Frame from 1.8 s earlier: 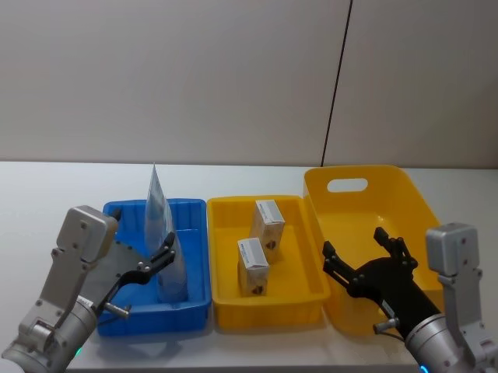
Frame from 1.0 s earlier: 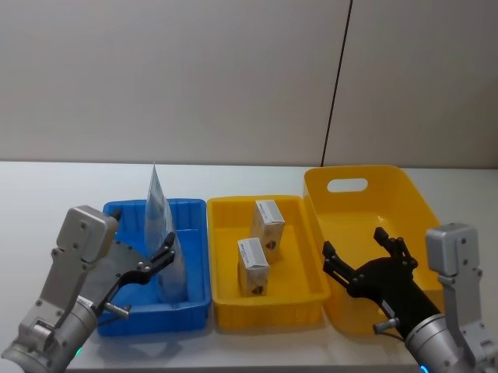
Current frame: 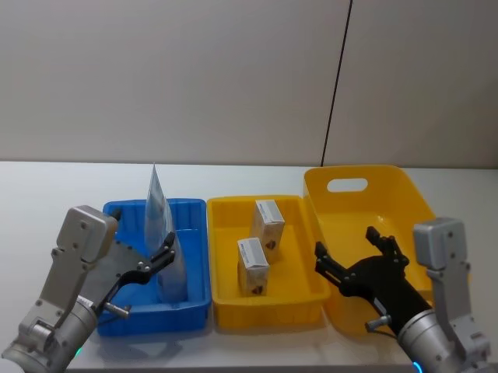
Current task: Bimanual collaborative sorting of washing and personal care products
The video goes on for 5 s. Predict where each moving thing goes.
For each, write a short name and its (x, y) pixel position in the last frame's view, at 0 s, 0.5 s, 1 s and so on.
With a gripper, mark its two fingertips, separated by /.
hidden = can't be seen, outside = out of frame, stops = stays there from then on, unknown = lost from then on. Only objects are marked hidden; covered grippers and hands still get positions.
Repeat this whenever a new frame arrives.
small white soap box: (253, 267) (253, 267) (253, 267) (253, 267) (253, 267) (251, 267) (249, 257) (248, 234) (286, 203) (334, 168) (350, 167)
robot's right gripper: (318, 244)/(368, 228) (283, 251)/(330, 232) (246, 266)/(290, 246) (231, 267)/(273, 247) (227, 262)/(266, 244) (235, 256)/(255, 247) (239, 253)/(251, 247) (238, 221)/(251, 215) (263, 163)/(277, 157) (326, 142)/(341, 137) (364, 160)/(378, 157)

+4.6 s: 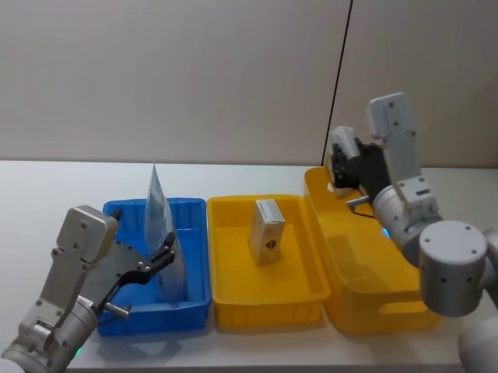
small white soap box: (343, 162) (352, 169) (361, 176) (370, 183) (368, 202) (365, 220) (363, 239) stops
robot's left gripper: (121, 212)/(171, 237) (121, 212)/(171, 237) (121, 212)/(171, 237) (121, 212)/(171, 237) (121, 212)/(171, 237) (135, 221)/(183, 246) (151, 227)/(196, 252) (150, 224)/(193, 249) (150, 223)/(192, 248) (154, 222)/(192, 245) (164, 227)/(184, 239)
robot's right gripper: (337, 143)/(352, 139) (366, 162)/(380, 159) (371, 158)/(386, 155) (369, 156)/(392, 152) (358, 158)/(405, 149) stops

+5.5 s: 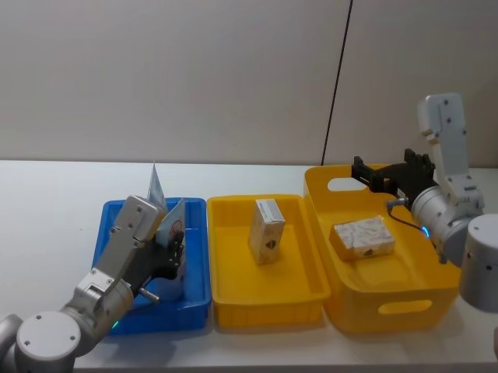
blue and white cleanser tube: (171, 253) (172, 236) (184, 191) (199, 148) (210, 128) (212, 130) (217, 135) (223, 141) (228, 145) (231, 146) (234, 147)
robot's left gripper: (169, 230)/(179, 236) (172, 219)/(181, 224) (184, 165)/(194, 171) (200, 120)/(210, 127) (211, 101)/(221, 109) (213, 105)/(223, 112) (219, 107)/(229, 115) (229, 113)/(238, 121) (229, 122)/(238, 130) (235, 125)/(244, 132) (237, 123)/(246, 131)
robot's right gripper: (358, 158)/(406, 149) (358, 158)/(406, 149) (358, 158)/(406, 149) (341, 150)/(389, 138) (307, 147)/(352, 128) (264, 163)/(304, 133) (227, 199)/(257, 157) (215, 210)/(242, 165) (211, 202)/(241, 158) (204, 198)/(235, 156) (202, 191)/(233, 154)

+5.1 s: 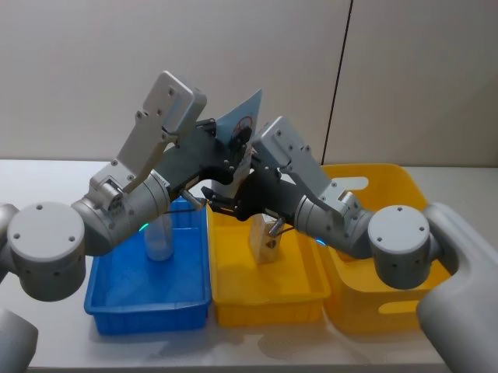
blue and white cleanser tube: (234, 147) (234, 147) (234, 147) (254, 137) (302, 111) (376, 85) (417, 85) (412, 119) (403, 140) (391, 154) (390, 153)
robot's left gripper: (237, 123)/(247, 131) (237, 123)/(247, 131) (236, 119)/(251, 132) (227, 110)/(262, 140) (221, 107)/(266, 145) stops
robot's right gripper: (203, 188)/(231, 155) (206, 182)/(227, 158) (206, 182)/(227, 158) (217, 174)/(238, 151) (267, 141)/(292, 122) (340, 113)/(367, 98) (383, 122)/(410, 108) (388, 154)/(414, 141) (371, 190)/(394, 179) (365, 197)/(387, 186) (367, 191)/(390, 180)

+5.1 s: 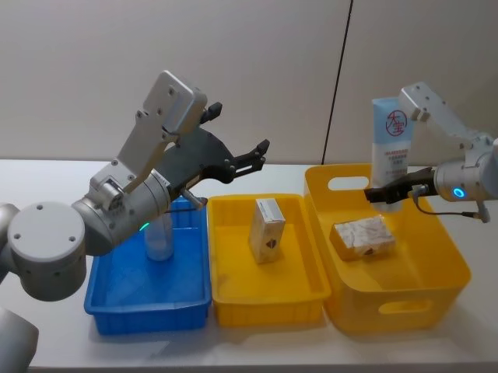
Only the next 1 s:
blue and white cleanser tube: (391, 152) (386, 162) (380, 260)
robot's right gripper: (368, 191)/(390, 179) (367, 190)/(393, 177) (363, 192)/(399, 174)

